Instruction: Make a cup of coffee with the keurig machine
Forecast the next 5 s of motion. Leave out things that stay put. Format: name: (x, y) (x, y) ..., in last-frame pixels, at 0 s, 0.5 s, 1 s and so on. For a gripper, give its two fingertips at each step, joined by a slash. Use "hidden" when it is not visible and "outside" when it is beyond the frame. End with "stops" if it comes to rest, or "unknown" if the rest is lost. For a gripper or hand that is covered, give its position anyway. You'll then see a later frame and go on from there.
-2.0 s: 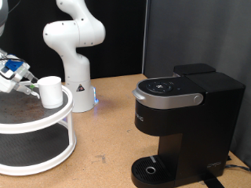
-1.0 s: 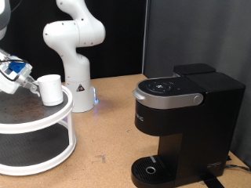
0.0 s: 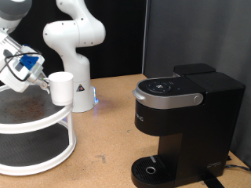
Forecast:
white mug: (61, 89) (69, 89) (81, 95) (93, 100) (103, 112) (112, 127) (117, 139) (125, 144) (137, 146) (144, 151) (149, 157)
robot gripper: (47, 86)/(49, 83) (53, 84)/(55, 81) (65, 90)/(67, 86) (77, 95)/(79, 92) (88, 107)/(90, 103) (98, 121)/(100, 118) (104, 133)/(105, 130) (111, 138)/(113, 135) (123, 141)/(125, 138) (130, 145)/(132, 142) (135, 151)/(136, 148)

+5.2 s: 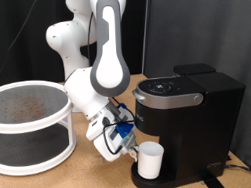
robot gripper: (135, 154)/(137, 150) (125, 153)/(129, 142) (115, 152)/(121, 134) (111, 144)/(118, 127) (108, 127)/(116, 112) (110, 110)/(117, 97) (123, 93)/(127, 81) (135, 72)/(139, 57) (140, 49)/(145, 35) (142, 27)/(146, 15) (152, 27)/(150, 18)

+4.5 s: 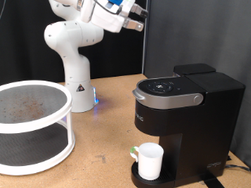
robot gripper: (142, 27)/(146, 15) (152, 27)/(150, 18) (163, 28)/(154, 22) (166, 34)/(153, 31) (169, 43)/(151, 42) (170, 55)/(151, 53) (170, 67)/(155, 62) (166, 72)/(157, 68) (161, 77)/(156, 75) (160, 83)/(157, 81) (160, 85)/(157, 84)

